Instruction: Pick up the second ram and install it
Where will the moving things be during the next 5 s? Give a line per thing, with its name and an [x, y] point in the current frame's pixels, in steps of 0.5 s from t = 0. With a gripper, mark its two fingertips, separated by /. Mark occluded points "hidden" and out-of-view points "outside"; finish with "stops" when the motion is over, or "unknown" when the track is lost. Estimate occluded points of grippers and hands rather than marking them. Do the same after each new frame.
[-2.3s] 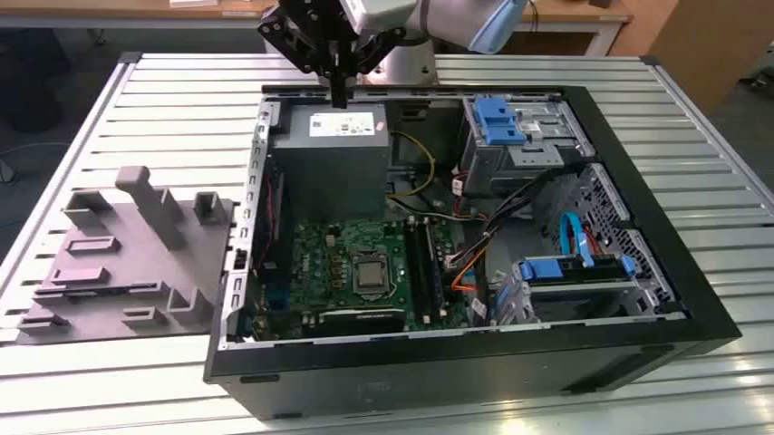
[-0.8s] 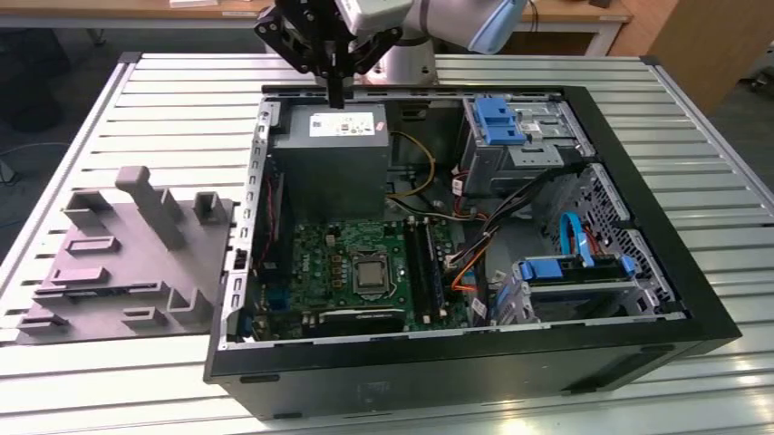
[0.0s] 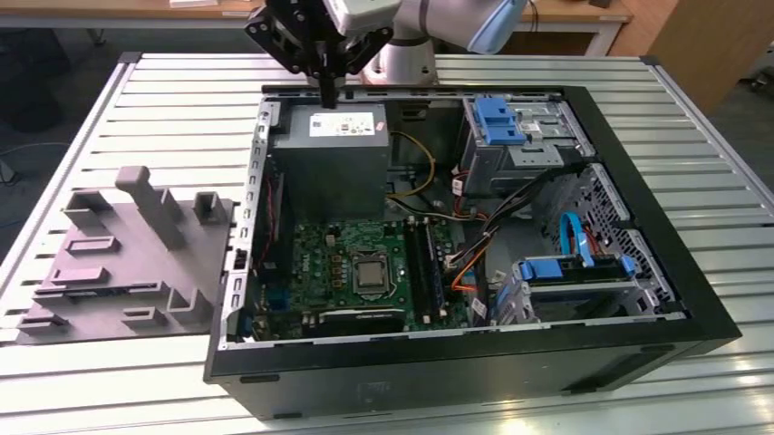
gripper: [332, 114]/[331, 114] [326, 114]/[325, 114] [316, 115]/[316, 115] [302, 115]/[302, 115] [288, 116]/[287, 116] [271, 117]/[270, 117] [262, 118]/[261, 118] [250, 120]/[249, 120] [232, 121]/[231, 121] [215, 122]/[215, 122] [200, 122]/[199, 122]

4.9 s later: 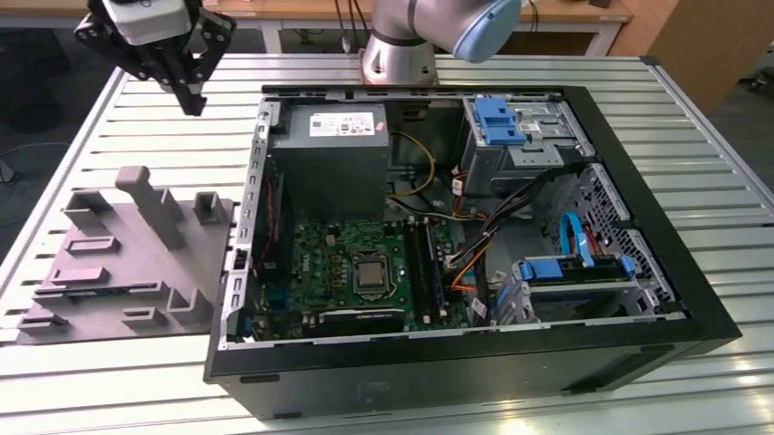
gripper: [203, 122]/[202, 122] [188, 123]/[188, 123] [173, 124]/[173, 124] [158, 125]/[157, 125] [144, 126]/[143, 126] [139, 129]/[138, 129] [135, 136]/[134, 136] [129, 145]/[129, 145] [124, 155]/[123, 155] [117, 166]/[116, 166] [109, 176]/[108, 176]

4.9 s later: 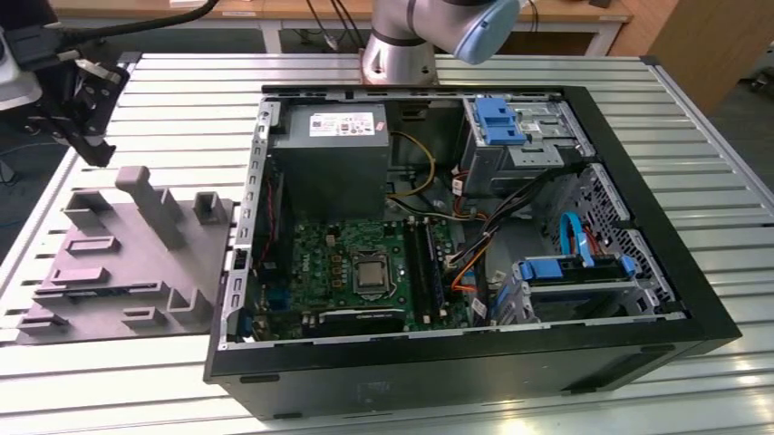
gripper: [111, 174]/[110, 174] [102, 183]/[101, 183] [91, 190]/[91, 190] [84, 197]/[83, 197] [79, 205]/[78, 205] [75, 213]/[74, 213] [73, 221]/[72, 221] [71, 229]/[71, 229] [69, 235]/[69, 235] [70, 240]/[69, 240] [70, 243]/[70, 243]

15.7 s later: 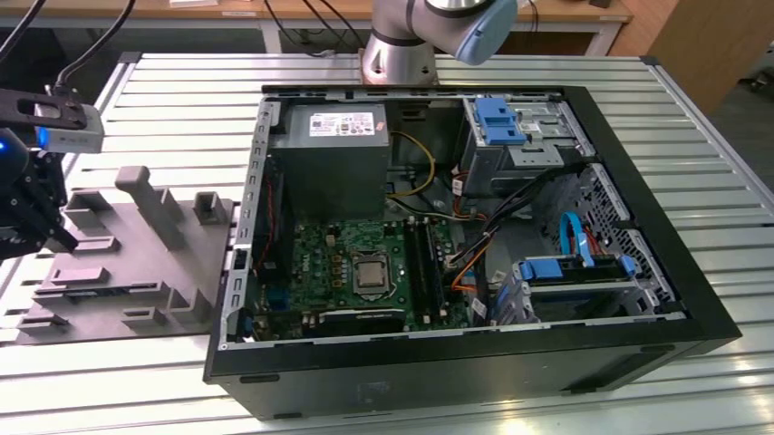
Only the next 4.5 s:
gripper: [75, 258]/[75, 259] [78, 261]/[77, 262] [81, 266]/[81, 267] [81, 271]/[81, 271] [81, 277]/[81, 278] [83, 283]/[82, 283] [84, 287]/[84, 288] [86, 290]/[86, 291] stops

